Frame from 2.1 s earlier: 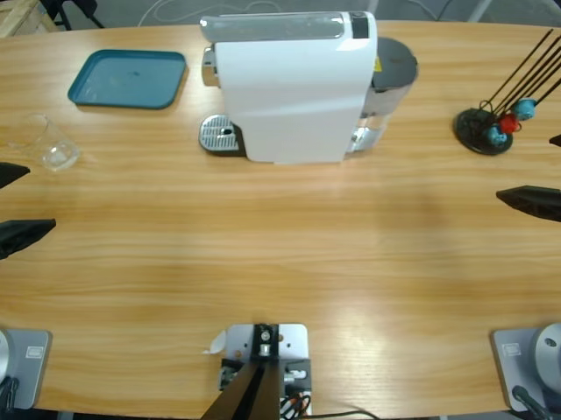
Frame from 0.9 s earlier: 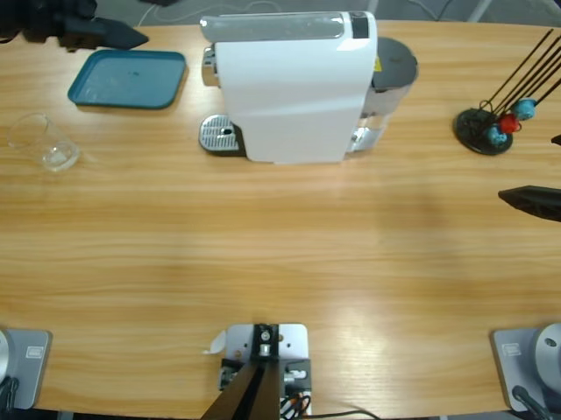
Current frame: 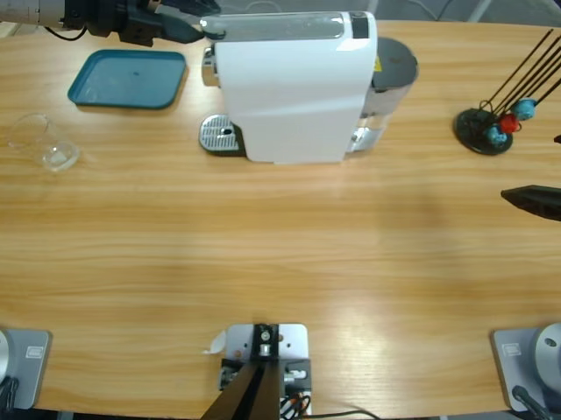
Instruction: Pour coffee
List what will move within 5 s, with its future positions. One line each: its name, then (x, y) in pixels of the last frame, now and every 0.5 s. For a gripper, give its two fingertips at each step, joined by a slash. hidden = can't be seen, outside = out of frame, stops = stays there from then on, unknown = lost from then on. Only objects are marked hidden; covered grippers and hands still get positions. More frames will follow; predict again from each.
silver coffee machine lid: (272, 27) (308, 15) (337, 5) stops
blue coffee capsule: (523, 108) (523, 108) (523, 108) (523, 108) (523, 108) (526, 104) (530, 98) (551, 88) hidden hidden hidden
robot's left gripper: (192, 20)/(192, 20) (194, 14)/(194, 14) outside (56, 74)/(96, 141) (63, 71)/(105, 131) (62, 70)/(105, 129) (63, 71)/(105, 128) (65, 80)/(107, 135) (68, 87)/(109, 142) (34, 127)/(69, 186) outside/(30, 163)
robot's right gripper: (530, 196)/outside (531, 196)/outside (554, 159)/outside (526, 127)/outside (518, 121)/(546, 125) (522, 115)/(541, 118) (534, 114)/(534, 114) outside outside outside outside

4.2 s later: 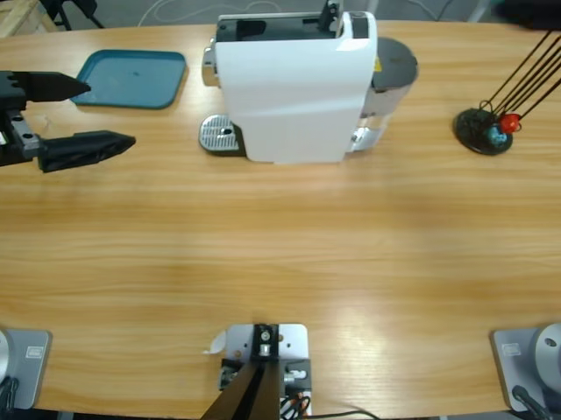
silver coffee machine lid: (337, 5) (337, 5) (337, 5) (337, 5) hidden hidden hidden (334, 5) (311, 5) (277, 15) (271, 24)
robot's left gripper: (65, 91)/(106, 146) (15, 120)/(49, 179) outside/(33, 154) (7, 112)/(42, 165) (14, 124)/(50, 174) (15, 128)/(50, 177) outside/(31, 174) outside/(23, 182) outside/(7, 196) outside outside
robot's right gripper: (530, 3)/(531, 2) outside outside (253, 1)/outside (242, 50)/outside outside outside outside outside outside (216, 39)/(216, 39)

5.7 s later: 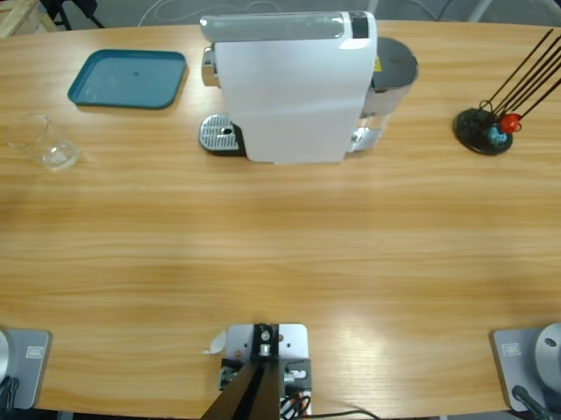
clear glass cup: (45, 143) (45, 143) (45, 143) (45, 143) (45, 143) (51, 138) (82, 116) (113, 93) (158, 110) (197, 114) (209, 113)
robot's left gripper: outside outside outside/(21, 129) outside/(42, 127) outside/(55, 133) (22, 138)/(51, 136) (47, 148)/(47, 148) (91, 91)/(91, 91) (153, 112)/(153, 112) (189, 113)/(189, 113) (202, 110)/(202, 110)
robot's right gripper: outside (442, 235)/(485, 161) (419, 244)/(464, 181) (374, 236)/(422, 180) (359, 235)/(406, 182) (363, 244)/(408, 192) (372, 252)/(416, 201) (405, 256)/(450, 201) (517, 254)/outside stops

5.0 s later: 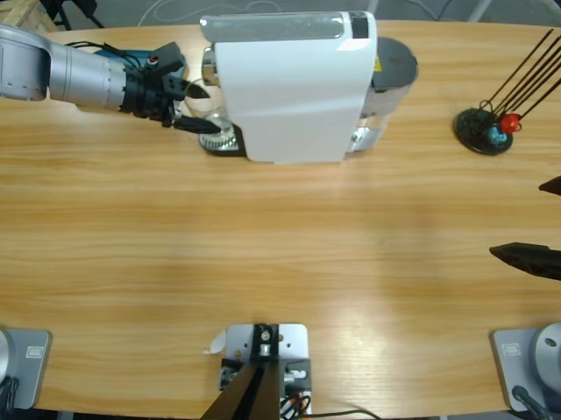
robot's left gripper: (202, 110)/(202, 110) (196, 93)/(206, 137) (122, 89)/(140, 137) (80, 115)/(113, 157) (91, 125)/(122, 164) (93, 128)/(124, 166) (98, 133)/(128, 170) (98, 131)/(129, 167) (97, 130)/(128, 166) (93, 133)/(124, 173) (92, 134)/(123, 175)
robot's right gripper: (518, 253)/outside (517, 250)/outside outside outside outside outside outside (370, 2)/(370, 2) outside outside outside

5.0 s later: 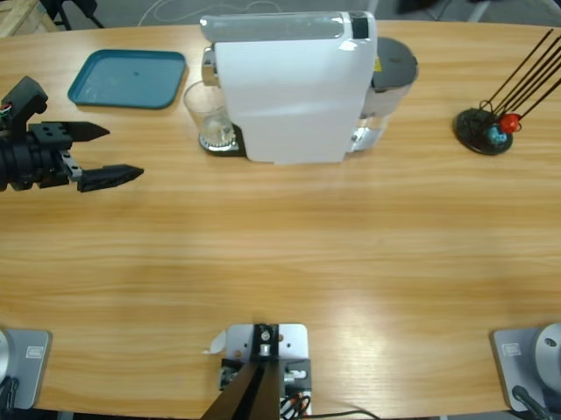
robot's left gripper: (92, 134)/(123, 175) (96, 135)/(126, 177) (79, 127)/(110, 173) (44, 122)/(78, 169) (29, 128)/(64, 177) (42, 137)/(75, 187) (53, 143)/(83, 195) (57, 151)/(85, 204) (58, 149)/(86, 206) (60, 151)/(88, 207) (62, 151)/(89, 207)
robot's right gripper: outside (489, 208)/(526, 141) (456, 193)/(500, 132) (456, 184)/(503, 129) (454, 192)/(501, 137) (454, 195)/(501, 140) (454, 196)/(500, 141) (452, 198)/(497, 143) (451, 201)/(495, 145) stops

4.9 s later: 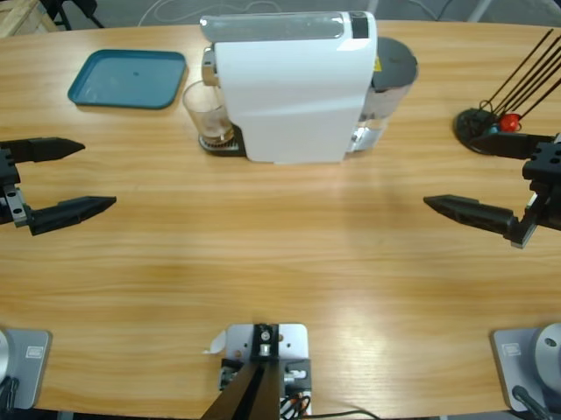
robot's left gripper: (61, 151)/(89, 207) (63, 152)/(91, 207) (65, 153)/(93, 208) (59, 108)/(81, 161) (93, 81)/(102, 136) (131, 75)/(137, 118) (168, 76)/(172, 117) (184, 73)/(188, 114) (197, 75)/(200, 115) (195, 76)/(199, 116) (195, 86)/(198, 111)
robot's right gripper: (448, 203)/(493, 147) (446, 202)/(490, 146) (442, 203)/(486, 147) (439, 204)/(483, 149) (432, 211)/(475, 158) (432, 209)/(475, 157) (430, 212)/(472, 161) (428, 215)/(470, 164) (428, 215)/(470, 164) (430, 212)/(472, 163) (431, 209)/(474, 161)

